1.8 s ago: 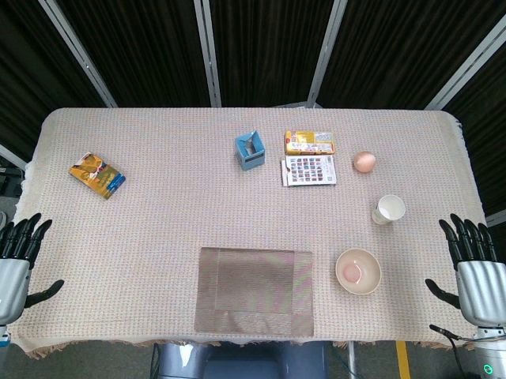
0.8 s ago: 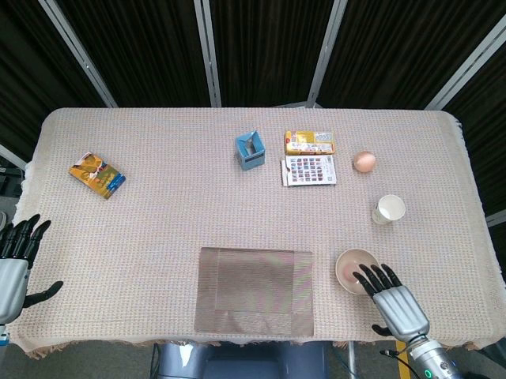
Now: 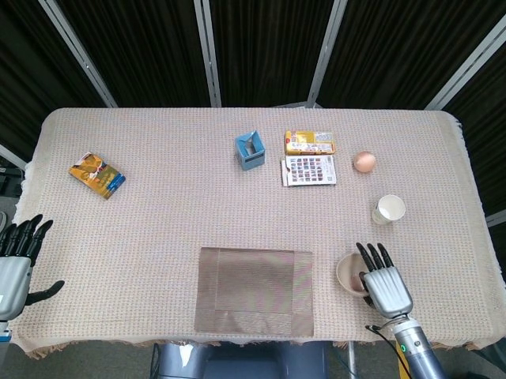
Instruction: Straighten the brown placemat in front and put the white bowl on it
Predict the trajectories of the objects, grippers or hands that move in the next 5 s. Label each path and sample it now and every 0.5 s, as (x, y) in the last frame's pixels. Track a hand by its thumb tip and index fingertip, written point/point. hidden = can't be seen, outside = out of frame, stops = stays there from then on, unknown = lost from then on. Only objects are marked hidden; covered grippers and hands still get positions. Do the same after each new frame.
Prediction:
white bowl: (359, 275) (361, 261) (344, 216) (359, 183) (362, 188) (364, 191) stops
left hand: (63, 282)/(52, 221) (62, 283)/(51, 221) (64, 280)/(52, 219) (62, 276)/(50, 216) (64, 276)/(53, 217) (68, 278)/(59, 218) (96, 287)/(98, 229) (142, 305)/(166, 266) (192, 313)/(194, 309) (193, 322)/(198, 317) (193, 327)/(201, 323)
right hand: (365, 298)/(361, 276) (362, 288)/(356, 263) (348, 241)/(342, 218) (359, 203)/(356, 183) (356, 207)/(351, 168) (364, 214)/(359, 163) (397, 243)/(402, 186) (415, 272)/(425, 214) (419, 270)/(432, 212) stops

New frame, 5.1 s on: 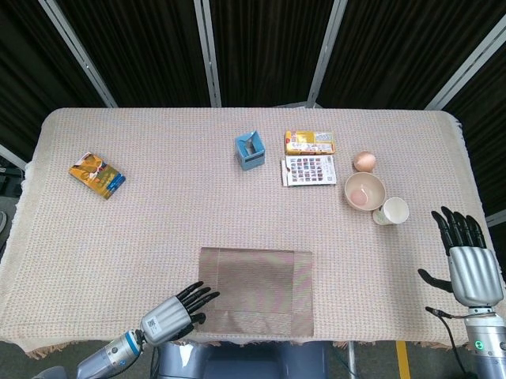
brown placemat: (255, 291) (255, 291) (256, 291) (257, 291) (257, 291) (256, 290) (254, 286) (246, 249) (231, 239) (225, 238) (225, 239)
left hand: (194, 326)/(202, 322) (196, 328)/(204, 324) (200, 326)/(209, 322) (203, 328)/(210, 324) (204, 326)/(210, 324) (208, 310)/(211, 309) (214, 247)/(217, 244) (182, 188)/(184, 185) (148, 199)/(145, 162) (116, 223)/(110, 168) (95, 243)/(86, 185)
right hand: (419, 270)/(432, 212) (418, 270)/(432, 212) (418, 270)/(432, 212) (419, 270)/(432, 212) (418, 270)/(432, 212) (419, 270)/(433, 211) (424, 267)/(438, 209) (425, 266)/(440, 208) (419, 270)/(430, 212) (384, 278)/(376, 224) (339, 287)/(312, 242)

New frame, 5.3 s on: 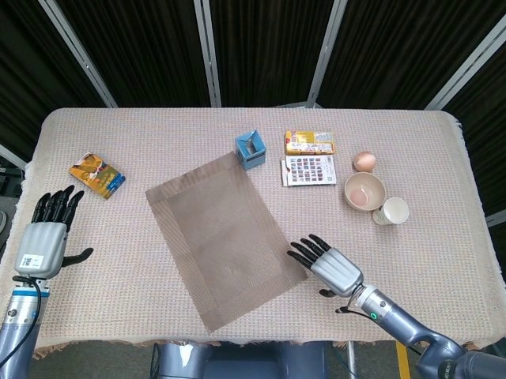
brown placemat: (225, 239) (225, 239) (225, 239) (221, 238) (219, 236) (219, 236) (218, 235) (219, 236) (219, 236) (226, 243) (246, 257)
left hand: (92, 249)/(83, 192) (95, 250)/(86, 192) (94, 251)/(85, 193) (93, 251)/(85, 193) (94, 252)/(86, 195) (95, 253)/(87, 195) (95, 253)/(88, 195) (96, 254)/(89, 196) (97, 255)/(90, 198) (99, 256)/(93, 199) (102, 259)/(97, 202)
right hand: (320, 292)/(288, 253) (308, 288)/(274, 251) (303, 283)/(270, 249) (298, 279)/(267, 242) (294, 274)/(265, 239) (290, 270)/(265, 240) (284, 265)/(265, 244) (286, 267)/(274, 256) (288, 268)/(282, 264) (297, 273)/(291, 269) (321, 280)/(314, 273)

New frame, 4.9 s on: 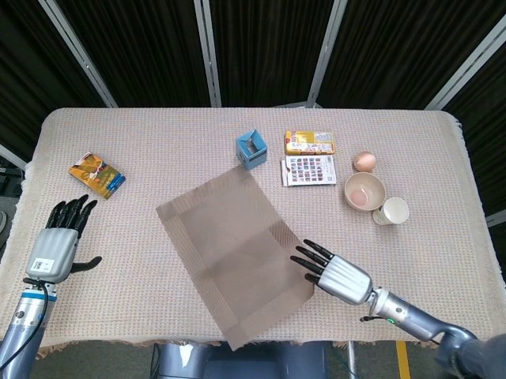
brown placemat: (240, 256) (274, 260) (267, 247) (265, 245) (266, 248) stops
left hand: (101, 258)/(96, 201) (103, 260)/(99, 203) (102, 260)/(99, 204) (105, 263)/(105, 207) (119, 265)/(127, 214) (158, 266)/(179, 235) (173, 267)/(194, 242) (176, 264)/(197, 241) (180, 263)/(202, 241) (186, 262)/(205, 245) (193, 260)/(202, 253)
right hand: (314, 283)/(307, 277) (352, 266)/(345, 259) (330, 237)/(323, 230) (327, 219)/(316, 207) (372, 221)/(356, 183) (404, 253)/(415, 196) (404, 262)/(420, 205) stops

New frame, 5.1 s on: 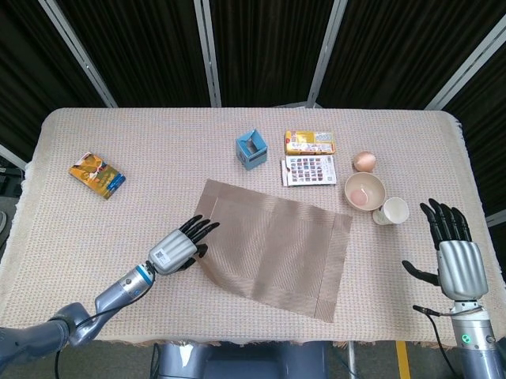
white bowl: (364, 192) (364, 192) (364, 192) (364, 192) (364, 192) (364, 192) (364, 192) (364, 192) (364, 192) (363, 191) (338, 194)
brown placemat: (269, 249) (264, 259) (248, 271) (237, 277) (232, 279) stops
left hand: (195, 260)/(201, 255) (193, 282)/(198, 278) (182, 302)/(186, 299) (171, 309)/(175, 306) (154, 301)/(162, 278) (130, 287)/(145, 231) (100, 251)/(95, 193) (92, 246)/(84, 188) (94, 248)/(87, 190) (96, 250)/(89, 192) (99, 253)/(94, 195)
right hand: (403, 262)/(421, 204) (402, 263)/(421, 204) (403, 264)/(421, 206) (403, 264)/(421, 206) (401, 264)/(418, 206) (398, 264)/(413, 205) (373, 240)/(372, 185) (360, 230)/(357, 182) (367, 227)/(365, 194) (362, 214)/(361, 196) (340, 218)/(338, 200)

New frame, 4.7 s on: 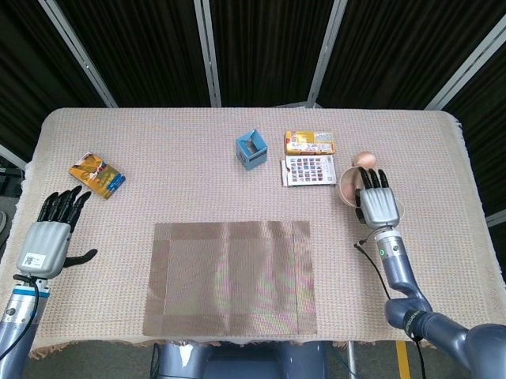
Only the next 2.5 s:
white bowl: (360, 187) (324, 198) (255, 246) (228, 264) stops
right hand: (357, 210)/(357, 192) (328, 223)/(325, 205) (267, 262)/(259, 251) (240, 275)/(232, 267) (235, 280)/(224, 271) (273, 263)/(250, 239)

